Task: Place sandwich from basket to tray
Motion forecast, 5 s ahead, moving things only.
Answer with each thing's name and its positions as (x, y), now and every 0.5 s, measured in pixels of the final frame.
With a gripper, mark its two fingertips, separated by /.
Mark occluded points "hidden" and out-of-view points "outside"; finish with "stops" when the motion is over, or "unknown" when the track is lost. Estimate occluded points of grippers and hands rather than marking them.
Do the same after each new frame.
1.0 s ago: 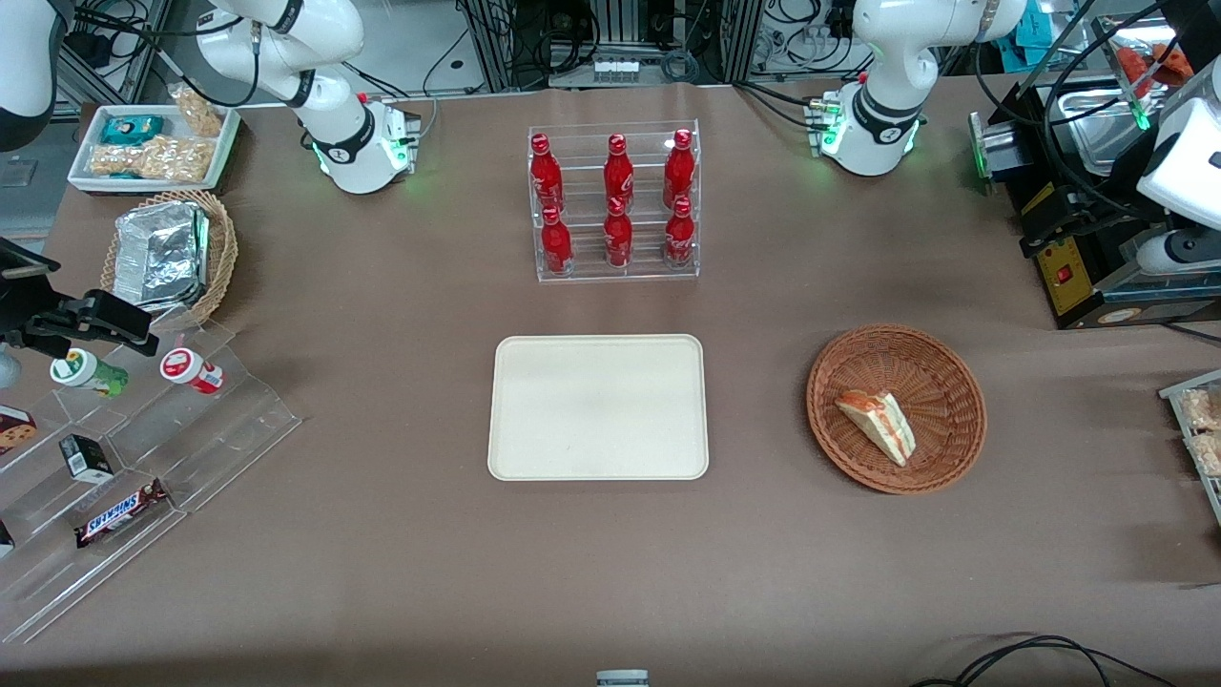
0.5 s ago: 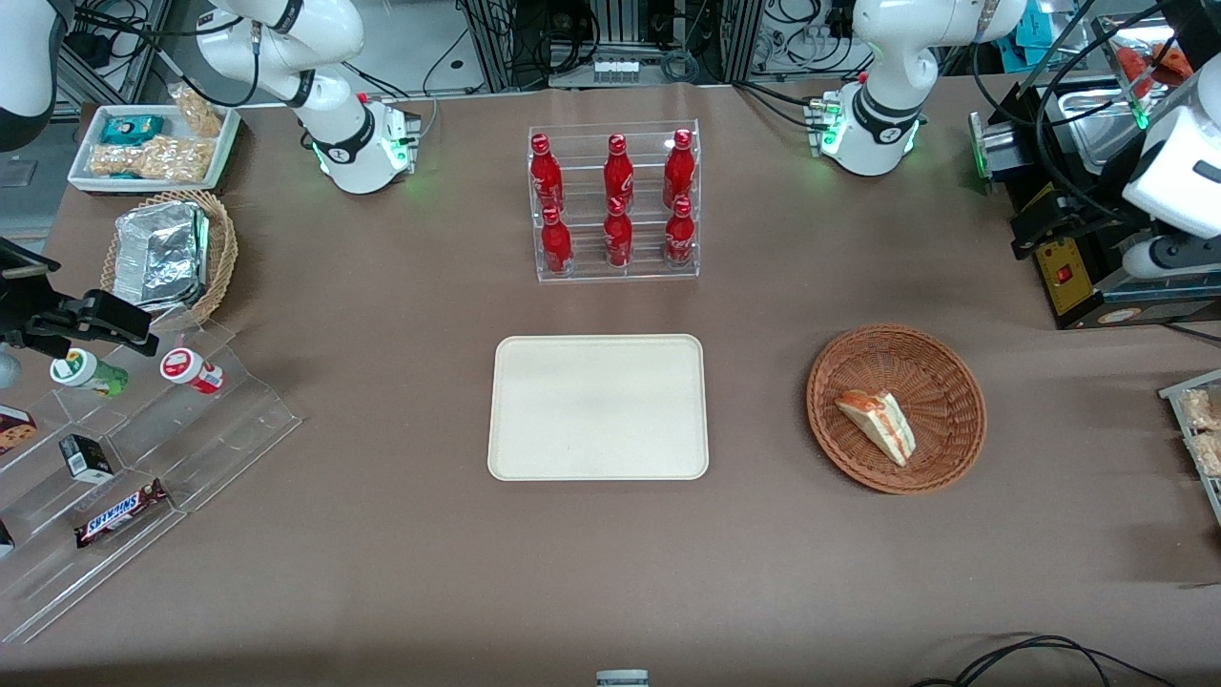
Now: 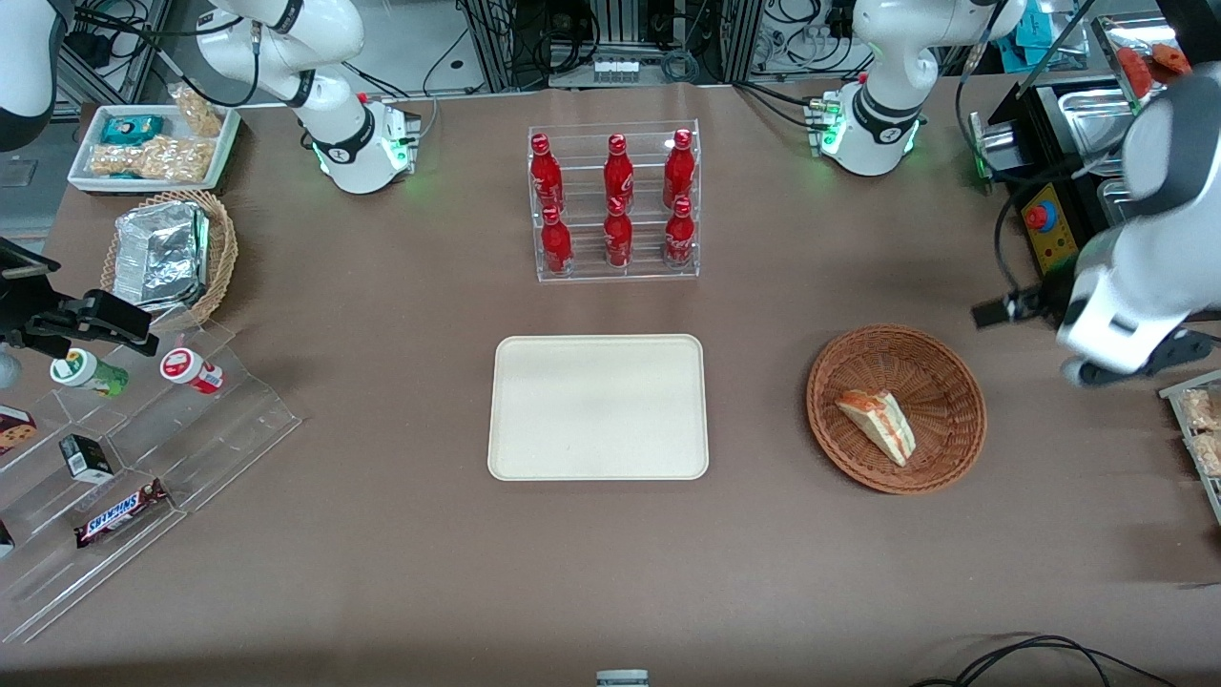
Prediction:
wedge sandwich: (879, 424) (879, 424) (879, 424) (879, 424) (879, 423) (864, 418) (786, 403) (680, 396) (632, 400) (611, 401) (608, 401)
gripper: (978, 319)/(1046, 299) (931, 409)/(976, 372) (892, 432)/(929, 393) (881, 441)/(915, 402) (866, 432)/(896, 396) (875, 419)/(887, 403) (771, 395)/(781, 389) (659, 371)/(668, 369) (631, 386)/(639, 384) (611, 388)/(619, 388) (606, 390)/(616, 390)

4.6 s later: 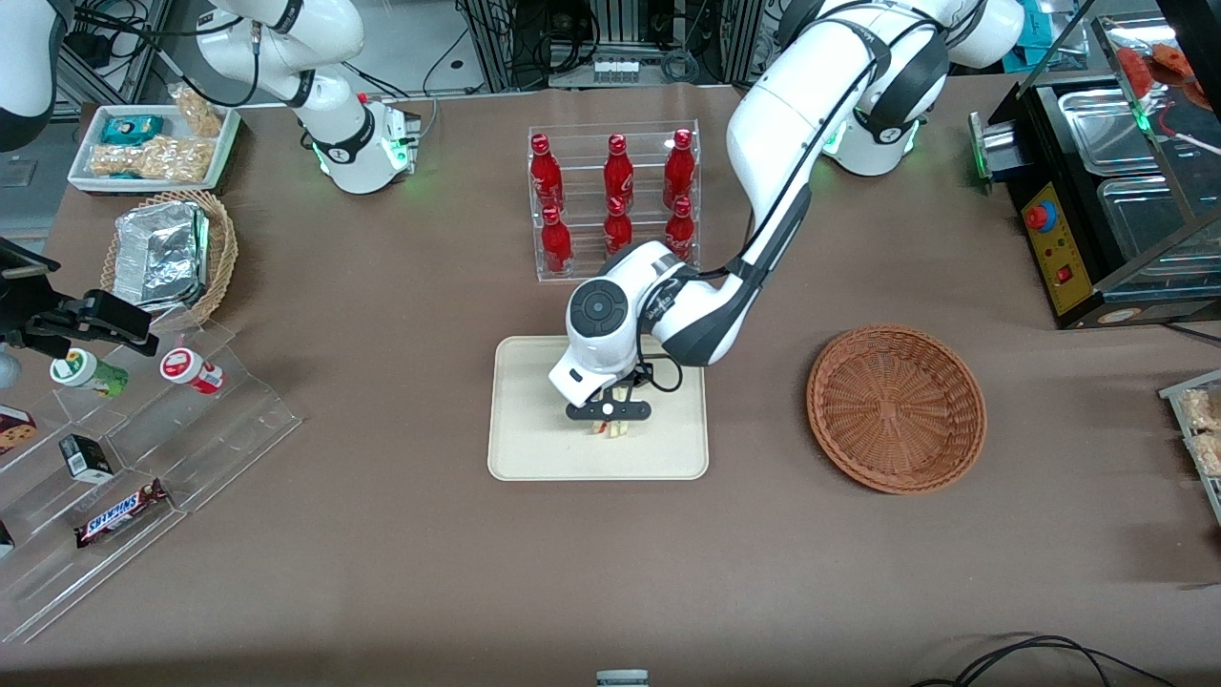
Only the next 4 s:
gripper: (610, 388)/(618, 387) (605, 392)/(615, 391) (585, 398)/(627, 393) (629, 387)/(687, 376) (814, 311)/(886, 300) (1007, 281)/(1084, 269) (1037, 248)/(1118, 241) (1036, 254)/(1119, 248) (1010, 258)/(1093, 255)

